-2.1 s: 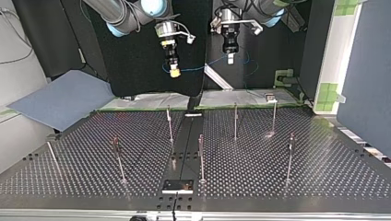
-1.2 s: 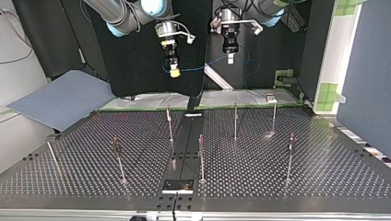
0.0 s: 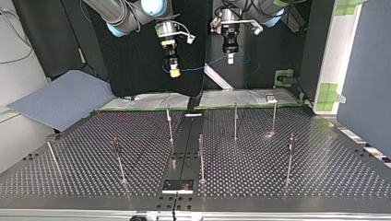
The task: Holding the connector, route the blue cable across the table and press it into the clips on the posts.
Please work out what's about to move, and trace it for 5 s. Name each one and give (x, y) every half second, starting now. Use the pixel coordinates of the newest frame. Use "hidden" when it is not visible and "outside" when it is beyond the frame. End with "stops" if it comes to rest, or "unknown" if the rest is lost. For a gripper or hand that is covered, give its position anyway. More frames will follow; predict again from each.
blue cable with connector: (225, 59) (225, 59) (225, 59) (226, 58) (227, 58) (229, 57) (238, 66) (247, 74) (256, 81) (262, 92) (270, 106)
robot's left gripper: (230, 63) (230, 63) (230, 63) (233, 67) (234, 66) (241, 62) (252, 66) (268, 75) (279, 80) (289, 90) (307, 111)
robot's right gripper: (176, 73) (176, 73) (176, 73) (174, 71) (174, 65) (176, 71) (183, 84) (195, 93) (209, 97) (216, 104) (220, 114)

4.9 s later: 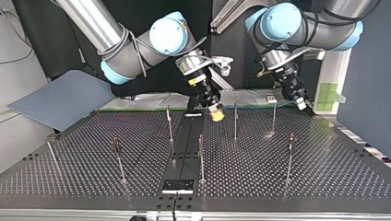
blue cable with connector: (269, 104) (275, 116) (280, 125) (283, 132) (285, 134) (290, 140) (289, 141) (288, 141) (285, 140) (283, 138) (282, 137)
robot's left gripper: (302, 107) (311, 120) (318, 129) (322, 136) (321, 144) (333, 158) (328, 164) (327, 153) (315, 141) (310, 125) (308, 123)
robot's right gripper: (218, 113) (222, 122) (234, 127) (240, 138) (240, 143) (236, 146) (232, 149) (232, 147) (226, 149) (224, 149) (222, 150)

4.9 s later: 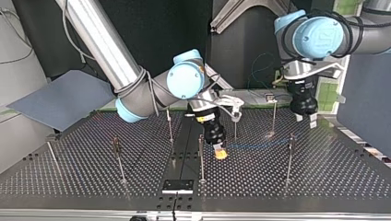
blue cable with connector: (282, 137) (281, 137) (281, 137) (281, 137) (281, 137) (281, 137) (280, 134) (277, 129) (275, 123) (273, 110) (271, 107)
robot's left gripper: (308, 123) (294, 123) (281, 133) (275, 143) (271, 154) (267, 153) (267, 145) (272, 131) (264, 118) (262, 103) (256, 97)
robot's right gripper: (222, 150) (222, 150) (221, 150) (220, 150) (219, 150) (218, 150) (219, 150) (221, 143) (219, 132) (218, 118) (215, 105)

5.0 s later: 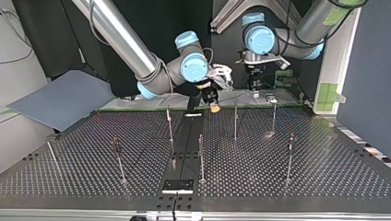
blue cable with connector: (271, 107) (271, 111) (271, 114) (271, 119) (271, 125) (270, 124) (269, 124) (267, 125) stops
robot's left gripper: (256, 97) (255, 103) (254, 111) (259, 122) (262, 129) (261, 127) (261, 116) (257, 113) (248, 102) (237, 94) (223, 95)
robot's right gripper: (215, 105) (212, 104) (206, 107) (203, 112) (197, 117) (196, 117) (196, 118) (193, 118) (192, 117) (190, 118) (187, 119)

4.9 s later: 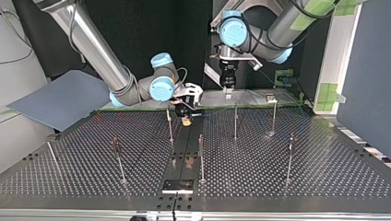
blue cable with connector: (265, 125) (264, 125) (264, 125) (264, 125) (264, 125) (264, 125) (263, 125) (261, 125) (257, 125) (253, 125) (252, 126)
robot's left gripper: (227, 95) (215, 100) (217, 109) (216, 118) (218, 119) (219, 117) (218, 117) (216, 116) (214, 115) (222, 129) (221, 141)
robot's right gripper: (188, 118) (187, 119) (186, 119) (186, 119) (186, 119) (186, 120) (184, 124) (180, 118) (170, 122) (160, 132) (160, 134)

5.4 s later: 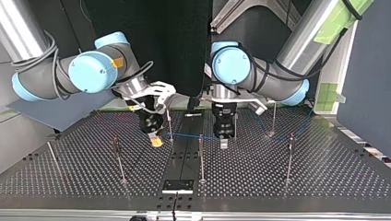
blue cable with connector: (254, 127) (252, 129) (249, 130) (247, 130) stops
robot's left gripper: (224, 147) (224, 157) (227, 163) (223, 155) (225, 145) (217, 133) (211, 122) (191, 121) (187, 125) (183, 134) (179, 148)
robot's right gripper: (160, 137) (158, 143) (148, 152) (143, 152) (140, 153) (140, 152) (139, 152) stops

